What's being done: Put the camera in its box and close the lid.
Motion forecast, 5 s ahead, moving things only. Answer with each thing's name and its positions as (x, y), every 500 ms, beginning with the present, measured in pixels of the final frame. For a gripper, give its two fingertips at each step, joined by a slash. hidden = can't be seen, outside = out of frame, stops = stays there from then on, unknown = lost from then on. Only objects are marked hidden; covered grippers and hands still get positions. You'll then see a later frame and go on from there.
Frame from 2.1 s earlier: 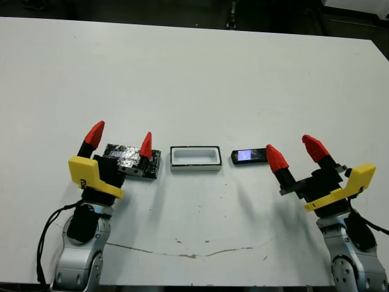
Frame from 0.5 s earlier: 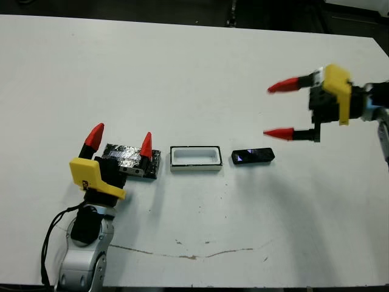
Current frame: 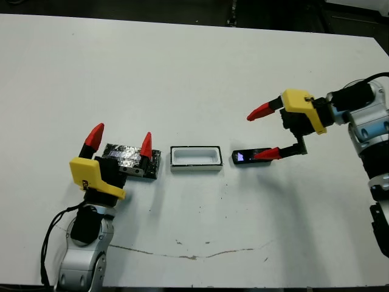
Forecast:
small black camera: (253, 156) (253, 156) (253, 156) (253, 155) (255, 153) (257, 140) (235, 110) (211, 125) (197, 137) (197, 144) (197, 147)
right gripper: (254, 156)/(247, 119) (248, 164)/(242, 129) (245, 172)/(239, 140) (243, 167)/(239, 147) (244, 160)/(241, 146) (245, 146)/(244, 132) (223, 115)/(224, 99) (200, 131)/(199, 114) (186, 144)/(185, 127) (186, 150)/(185, 133) (186, 152)/(185, 137)

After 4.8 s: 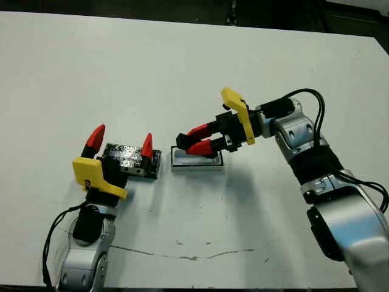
small black camera: (197, 146) (196, 148) (197, 152) (198, 153) (197, 154) stops
left gripper: (104, 125)/(150, 133) (105, 125)/(151, 134) (105, 125)/(151, 134) (105, 126)/(151, 134) (105, 126)/(151, 134) (105, 127)/(151, 135) (105, 127)/(151, 135) (97, 114)/(145, 129) (103, 82)/(138, 123) (125, 96)/(136, 143) (145, 121)/(137, 167)
right gripper: (186, 151)/(185, 136) (185, 153)/(184, 138) (186, 159)/(185, 144) (187, 161)/(186, 145) (191, 166)/(188, 144) (195, 171)/(190, 142) (202, 164)/(196, 129) (240, 138)/(258, 110) (275, 150)/(296, 142) (285, 153)/(295, 151) (287, 153)/(290, 151)

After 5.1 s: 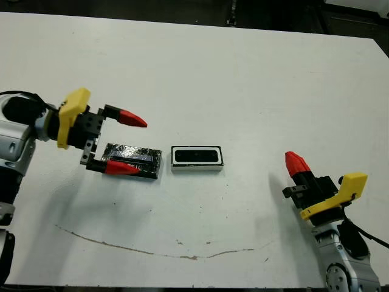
glossy black box lid: (130, 161) (130, 161) (130, 161) (130, 161) (130, 161) (130, 161) (131, 155) (131, 148) (144, 144) (158, 144) (168, 148)
left gripper: (147, 126)/(139, 171) (144, 133)/(137, 175) (141, 136)/(135, 175) (143, 138)/(137, 178) (143, 142)/(136, 180) (142, 143)/(136, 179) (139, 140)/(138, 169) (134, 136)/(139, 159) (144, 132)/(151, 154) (157, 132)/(165, 154) (168, 136)/(174, 160)

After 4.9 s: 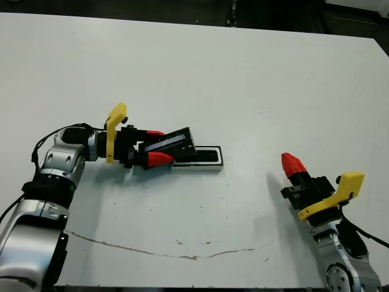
glossy black box lid: (167, 148) (172, 150) (177, 151) (186, 153) (196, 155) (201, 157) (202, 159) (197, 158) (192, 158) (194, 158) (196, 158)
left gripper: (167, 136)/(173, 159) (172, 138)/(179, 162) (176, 140)/(184, 164) (187, 141)/(193, 167) (197, 142)/(202, 168) (204, 145)/(208, 170) (206, 144)/(209, 172) (202, 138)/(205, 172) (195, 134)/(198, 172) (151, 145)/(155, 181) (126, 115)/(147, 139)

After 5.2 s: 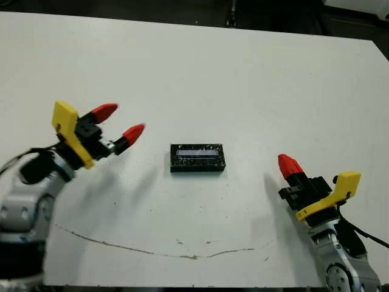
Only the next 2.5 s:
left gripper: (117, 105)/(145, 125) (171, 112)/(188, 122) (199, 136)/(205, 141) (210, 145)/(212, 147) (205, 145)/(207, 147) (142, 100)/(146, 102)
right gripper: (279, 156)/(282, 154) (279, 156)/(282, 155) (278, 156)/(282, 155) (278, 156)/(281, 155) (278, 156)/(281, 155) (291, 137)/(295, 135)

